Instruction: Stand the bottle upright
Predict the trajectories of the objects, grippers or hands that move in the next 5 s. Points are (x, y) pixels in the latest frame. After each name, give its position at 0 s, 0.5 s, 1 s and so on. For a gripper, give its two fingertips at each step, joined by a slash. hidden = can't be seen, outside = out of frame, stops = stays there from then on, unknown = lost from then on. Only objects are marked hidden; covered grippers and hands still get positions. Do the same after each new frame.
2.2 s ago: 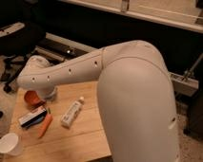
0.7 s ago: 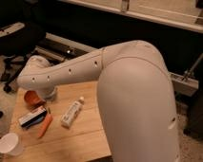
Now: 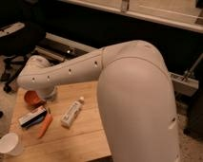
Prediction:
robot's right gripper: (54, 103)/(53, 100) (56, 98)/(55, 95) (67, 88)/(65, 87) (76, 88)/(71, 84) (76, 88)/(71, 84) (76, 88)/(71, 84) (76, 89)/(70, 84) (81, 92)/(65, 80) (81, 92)/(65, 80) (81, 91)/(64, 79) (84, 90)/(65, 79)

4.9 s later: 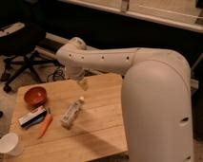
white labelled plastic bottle: (72, 113) (72, 113) (72, 113) (72, 113) (72, 113) (72, 113) (72, 113) (72, 113) (72, 112) (73, 110) (73, 108)
robot's right gripper: (83, 90)/(65, 79) (84, 93)/(65, 84) (86, 98)/(68, 89) (86, 102)/(70, 92) (87, 103)/(72, 95) (86, 105)/(70, 97) (86, 105)/(71, 97) (82, 103)/(74, 99) (80, 101)/(77, 100) (81, 98)/(78, 97) (80, 94)/(77, 92)

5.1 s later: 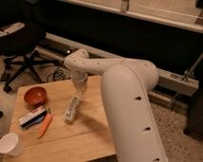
white labelled plastic bottle: (73, 107) (72, 106) (73, 105) (75, 104) (75, 101) stops
robot's right gripper: (80, 93)/(77, 92) (79, 91)/(76, 90) (79, 89)/(75, 88) (80, 89)/(76, 88) (78, 87)/(74, 86) (77, 88)/(73, 87) (76, 89)/(73, 87) (77, 89)/(73, 87) (81, 91)/(68, 86) (83, 92)/(65, 85) (81, 95)/(63, 88)

